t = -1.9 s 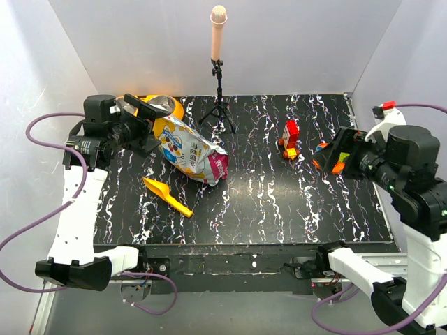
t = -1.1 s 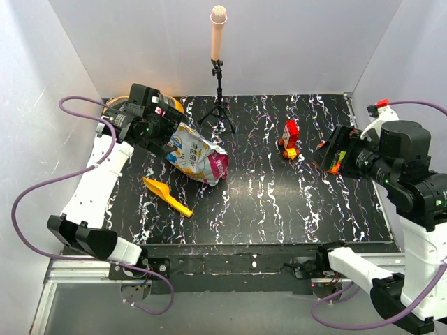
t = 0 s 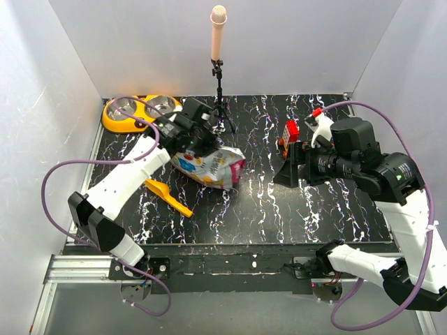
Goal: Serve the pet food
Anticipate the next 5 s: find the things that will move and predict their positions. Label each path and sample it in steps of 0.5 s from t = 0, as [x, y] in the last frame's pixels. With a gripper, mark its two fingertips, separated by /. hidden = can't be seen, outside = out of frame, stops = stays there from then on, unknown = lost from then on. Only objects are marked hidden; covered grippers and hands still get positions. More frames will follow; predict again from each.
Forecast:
pet food bag: [207, 163] [232, 186] stops
robot's left gripper: [219, 148]/[220, 147] [240, 178]/[241, 177] [218, 181]/[229, 162] [213, 172]/[221, 160] [217, 174]/[227, 160] [224, 180]/[236, 166] [221, 182]/[233, 169] [206, 177]/[221, 157] [202, 157]/[212, 142] [202, 149]/[203, 148] [202, 149]/[203, 148]
robot's right gripper: [275, 178]/[296, 174] [258, 189]/[277, 180] [245, 181]/[259, 175] [242, 175]/[245, 174] [244, 173]/[244, 173] [245, 172]/[248, 171] [241, 168]/[244, 167] [243, 167]/[243, 167] [241, 168]/[241, 168] [239, 169]/[242, 167] [230, 163]/[234, 160]

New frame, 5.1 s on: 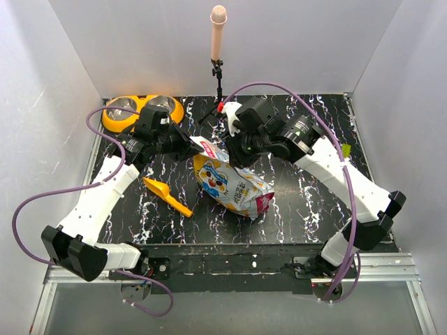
pet food bag: [232, 183] [232, 183] [232, 183] [228, 182] [228, 182] [231, 181] [231, 183] [232, 185] [231, 184] [229, 181] [241, 178]
robot's left gripper: [202, 149]/[202, 148] [202, 149]/[203, 148] [199, 150]/[207, 138] [215, 176]/[221, 165] [226, 184]/[233, 174] [213, 177]/[214, 176] [220, 173]/[229, 162] [229, 171]/[233, 167] [228, 172]/[229, 171] [210, 180]/[211, 179] [225, 172]/[226, 171]
robot's right gripper: [231, 162]/[235, 160] [237, 172]/[240, 169] [242, 174]/[242, 174] [233, 176]/[233, 176] [233, 177]/[233, 177] [246, 168]/[246, 168] [242, 171]/[242, 171] [242, 171]/[242, 171] [227, 164]/[229, 163] [237, 152]/[237, 152] [257, 149]/[257, 149]

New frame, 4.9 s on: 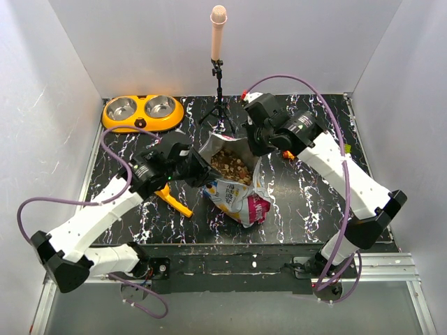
pet food bag: [235, 180] [277, 168] [282, 175] [276, 179] [275, 180] [275, 181] stops
yellow scoop: [166, 196] [166, 196] [166, 196] [166, 196] [167, 195] [171, 190] [179, 180] [180, 176] [179, 176] [180, 176] [186, 176]
robot's left gripper: [220, 175]/[221, 174] [250, 155]/[252, 154] [197, 189]/[209, 176] [172, 210]/[190, 191] [169, 221]/[182, 200] [174, 207]/[179, 203] [171, 189]/[176, 191] [180, 180]/[205, 180] [163, 175]/[180, 165] [167, 186]/[176, 180] [184, 191]/[188, 189]
robot's right gripper: [254, 149]/[254, 149] [293, 137]/[293, 137] [274, 159]/[274, 159] [267, 162]/[267, 162] [269, 163]/[269, 163] [270, 164]/[270, 164] [270, 165]/[270, 165] [270, 165]/[270, 165] [270, 166]/[270, 166] [274, 170]/[274, 170] [273, 170]/[273, 170]

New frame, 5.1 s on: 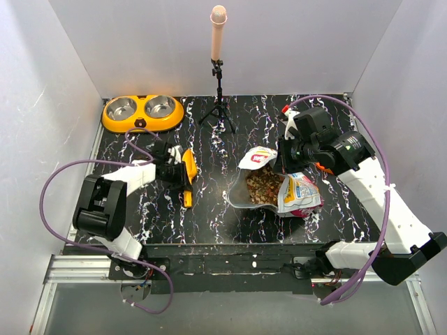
yellow scoop: [189, 176] [189, 178] [189, 178] [189, 177] [191, 178] [194, 180] [196, 182] [197, 184] [198, 188] stops
robot's left gripper: [186, 191]/[191, 190] [179, 195]/[191, 194] [181, 199]/[199, 195] [185, 192]/[197, 185] [191, 190]/[197, 186] [193, 193]/[199, 191] [190, 196]/[199, 195] [192, 199]/[198, 198] [190, 200]/[201, 201] [191, 200]/[203, 200] [187, 199]/[200, 198]
robot's right gripper: [274, 170]/[274, 170] [280, 159]/[280, 159] [277, 161]/[277, 161] [278, 162]/[278, 162] [279, 163]/[279, 163] [278, 164]/[278, 164] [278, 165]/[278, 165] [278, 165]/[278, 165] stops

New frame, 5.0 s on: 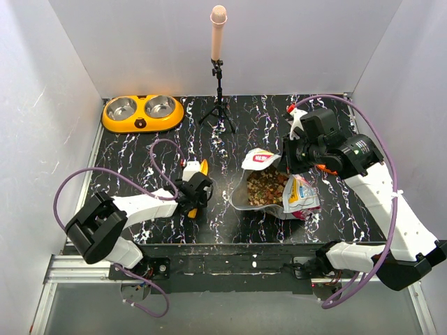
pet food bag: [276, 187] [275, 187] [275, 186] [277, 185] [281, 184] [281, 186] [282, 187] [283, 188] [279, 192] [269, 196] [269, 195]
yellow scoop: [199, 188] [202, 188] [208, 189] [211, 173] [233, 193] [261, 191] [269, 185] [278, 184] [271, 184] [257, 182] [262, 178]
robot's left gripper: [187, 199]/[200, 199] [197, 193]/[204, 192] [204, 194]/[210, 194] [207, 182]/[213, 179] [237, 202]/[242, 197] [254, 206]/[258, 200] [260, 199]/[264, 194] [274, 191]/[278, 186] [267, 193]/[271, 190] [258, 192]/[262, 190] [265, 182]/[268, 178]
robot's right gripper: [278, 169]/[278, 169] [274, 171]/[274, 171] [275, 170]/[275, 170] [281, 163]/[281, 163] [282, 160]/[282, 160] [280, 166]/[280, 166] [278, 166]/[278, 166] [277, 167]/[277, 167] [279, 171]/[279, 171] [279, 171]/[279, 171] [282, 168]/[282, 168]

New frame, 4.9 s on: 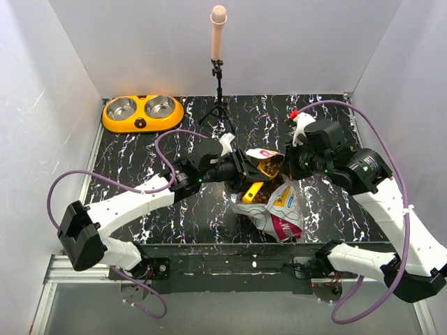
pet food bag: [269, 195] [272, 196] [272, 197] [277, 199] [281, 198] [279, 196] [278, 195] [280, 194] stops
yellow scoop: [264, 177] [253, 188] [259, 191] [278, 189] [277, 185] [267, 178] [264, 178] [258, 184] [255, 187] [252, 188] [247, 187]
robot's left gripper: [265, 181]/[268, 177] [250, 197]/[254, 192] [253, 202]/[258, 198] [277, 204]/[281, 199] [275, 197]/[278, 192] [270, 183]/[273, 178] [264, 183]/[267, 178] [253, 197]/[256, 193] [252, 196]/[253, 194] [248, 198]/[249, 197] [243, 195]/[242, 194]
robot's right gripper: [281, 168]/[281, 168] [286, 166]/[286, 166] [284, 167]/[284, 167] [278, 172]/[278, 172] [280, 172]/[280, 172] [282, 173]/[282, 173] [284, 170]/[284, 170] [290, 168]/[290, 168] [290, 169]/[290, 169] [292, 168]/[292, 168] [297, 166]/[297, 166]

